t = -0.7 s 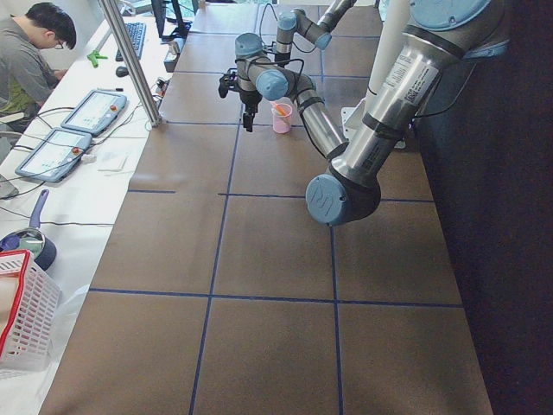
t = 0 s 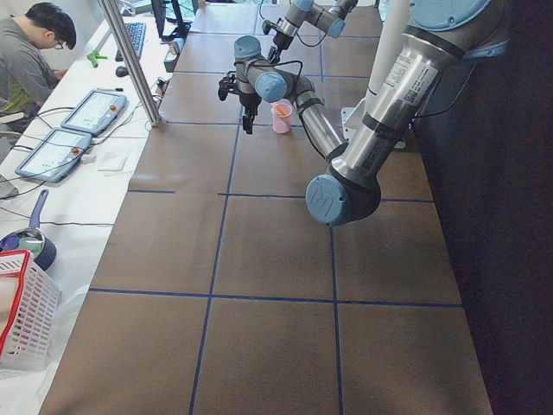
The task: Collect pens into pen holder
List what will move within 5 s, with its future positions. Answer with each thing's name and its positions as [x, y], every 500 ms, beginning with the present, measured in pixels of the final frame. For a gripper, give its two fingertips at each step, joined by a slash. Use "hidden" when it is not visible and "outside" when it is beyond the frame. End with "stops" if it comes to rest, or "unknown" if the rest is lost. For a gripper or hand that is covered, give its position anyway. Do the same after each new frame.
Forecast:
purple pen: hidden hidden hidden [280, 102] [280, 107] [281, 113] stops
robot's left gripper: [250, 134]/[255, 117] [250, 135]/[255, 118] [251, 136]/[256, 119] [251, 136]/[256, 118] [251, 135]/[256, 118] [251, 135]/[256, 118] [251, 135]/[256, 118] [250, 136]/[256, 119] [242, 147]/[250, 130] [224, 177]/[235, 158] [216, 228]/[229, 205]
robot's right gripper: [265, 73]/[264, 71] [267, 78]/[267, 76] [269, 90]/[269, 88] [270, 96]/[270, 94] [273, 99]/[273, 97] [276, 102]/[276, 92] [273, 97]/[273, 87] [267, 88]/[268, 77] [256, 63]/[257, 54] [251, 35]/[249, 26] [265, 10]/[260, 2]

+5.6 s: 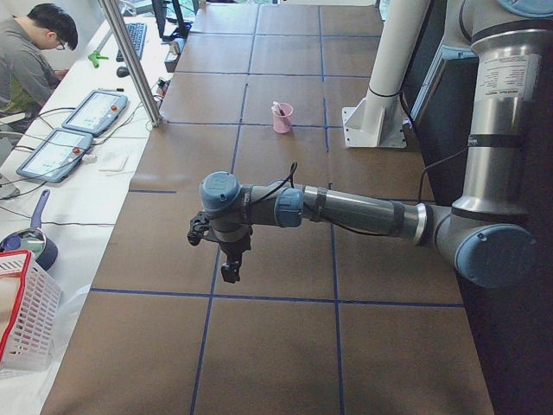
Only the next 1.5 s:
robot's left gripper: [238, 281]/[248, 252] [258, 297]/[265, 267] stops

